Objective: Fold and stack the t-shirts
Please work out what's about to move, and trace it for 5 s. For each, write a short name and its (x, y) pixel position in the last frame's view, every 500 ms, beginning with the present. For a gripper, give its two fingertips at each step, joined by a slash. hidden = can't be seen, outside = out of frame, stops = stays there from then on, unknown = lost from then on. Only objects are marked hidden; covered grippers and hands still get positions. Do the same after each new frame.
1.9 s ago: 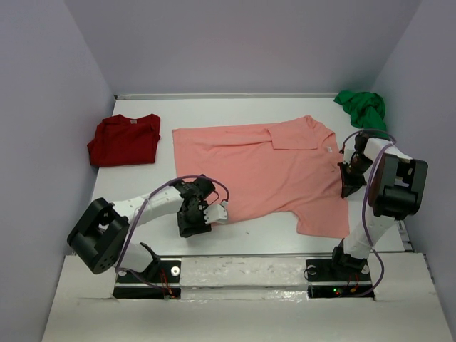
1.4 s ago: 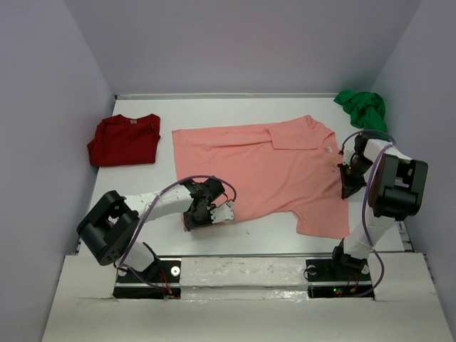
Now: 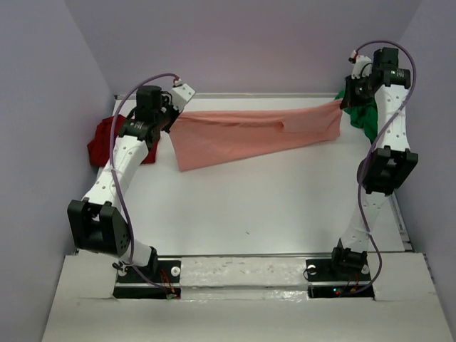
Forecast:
pink t-shirt: (251, 133) (262, 113) (260, 135) (260, 139) (265, 126) (261, 167) (255, 173) stops
left gripper: (168, 132)/(166, 129) (149, 107)/(147, 104) (147, 112)/(146, 109) (156, 109)/(154, 107) (170, 110)/(163, 105) (172, 169)/(155, 152) (181, 169)/(166, 154) (177, 173)/(171, 166) (177, 177)/(175, 175) (182, 182)/(180, 181) (186, 182)/(184, 180)
right gripper: (341, 108)/(343, 108) (367, 92)/(369, 93) (369, 86)/(371, 88) (361, 81)/(363, 83) (351, 100)/(357, 102) (343, 176)/(360, 176) (340, 162)/(348, 165) (330, 149)/(334, 151) (317, 162)/(319, 162) (320, 181)/(322, 181) (323, 187)/(325, 187)

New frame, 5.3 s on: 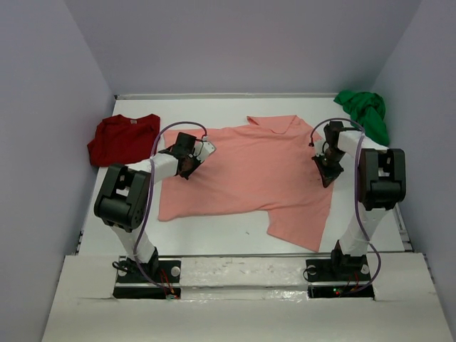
pink t-shirt: (253, 175) (258, 175) (262, 175) (263, 171) (262, 164) (259, 154) stops
left gripper: (188, 180)/(186, 178) (188, 172)/(186, 171) (190, 165)/(188, 164) (192, 159)/(190, 157) (191, 150)/(189, 148) (190, 140)/(188, 139) (191, 150)/(181, 146) (191, 161)/(174, 153) (191, 167)/(172, 158) (190, 173)/(172, 163) (188, 176)/(170, 167)
right gripper: (324, 187)/(326, 187) (330, 188)/(333, 188) (334, 187)/(337, 187) (335, 184)/(337, 184) (333, 175)/(335, 175) (328, 163)/(331, 163) (325, 168)/(333, 167) (321, 173)/(335, 171) (320, 175)/(337, 173) (323, 176)/(340, 174) (326, 180)/(341, 179)

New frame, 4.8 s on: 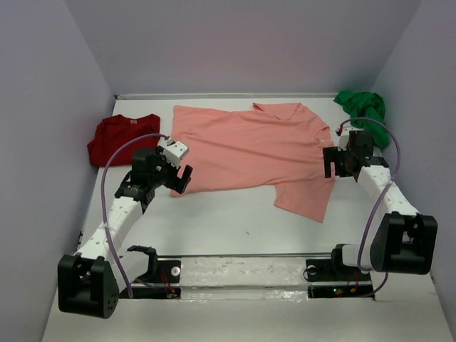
left gripper: (190, 177)/(172, 167) (185, 175)/(167, 166) (183, 174)/(166, 166) (182, 174)/(166, 164) (182, 175)/(167, 162) (178, 189)/(166, 173) (174, 202)/(166, 185) (172, 210)/(167, 192) (173, 209)/(169, 192) (173, 203)/(170, 195) (172, 199)/(170, 196)
right gripper: (327, 177)/(343, 176) (324, 183)/(340, 182) (323, 186)/(336, 185) (326, 187)/(333, 187) stops

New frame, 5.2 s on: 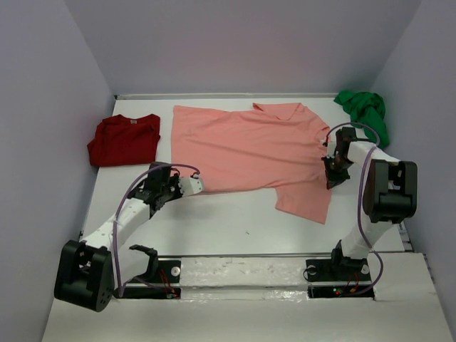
left gripper: (171, 199)/(170, 196) (169, 197)/(168, 194) (169, 196)/(167, 193) (169, 194)/(168, 191) (172, 189)/(171, 186) (174, 185)/(172, 182) (176, 182)/(174, 179) (177, 179)/(176, 176) (179, 178)/(178, 175) (179, 178)/(177, 175) (176, 181)/(174, 178)
right gripper: (328, 189)/(330, 188) (332, 186)/(334, 185) (335, 185)/(338, 185) (335, 181)/(337, 180) (333, 174)/(335, 174) (331, 168)/(333, 167) stops

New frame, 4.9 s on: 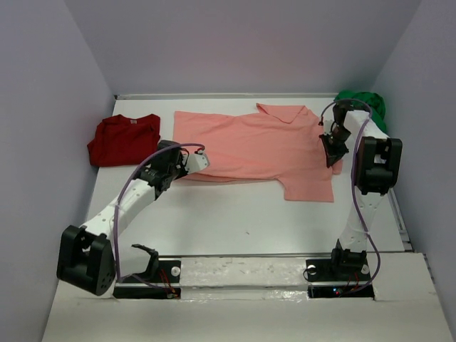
left gripper: (177, 177)/(176, 175) (169, 193)/(167, 190) (165, 203)/(163, 200) (167, 203)/(165, 200) (168, 199)/(167, 196) (170, 195)/(169, 193) (170, 194)/(169, 191) (170, 192)/(168, 189) (170, 191)/(168, 188) (171, 188)/(169, 186) (172, 186)/(170, 183)

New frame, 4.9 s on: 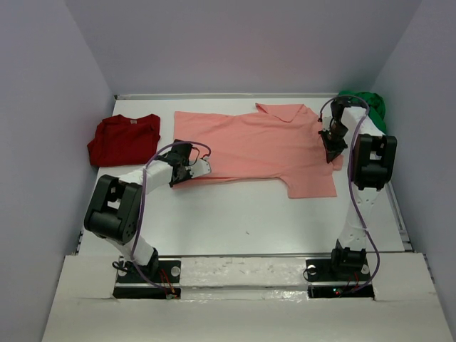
left gripper: (172, 187)/(170, 184) (172, 185)/(171, 182) (173, 182)/(172, 179) (175, 181)/(172, 176) (169, 159)/(163, 153) (161, 173)/(154, 167) (159, 182)/(152, 176) (158, 188)/(150, 182) stops
right gripper: (327, 162)/(329, 162) (327, 162)/(329, 161) (327, 161)/(329, 160) (326, 162)/(334, 160) (333, 154)/(341, 151) (336, 170)/(344, 168) (322, 186)/(330, 182) (313, 195)/(320, 190) (313, 193)/(318, 190) (315, 183)/(317, 182) (316, 160)/(318, 160)

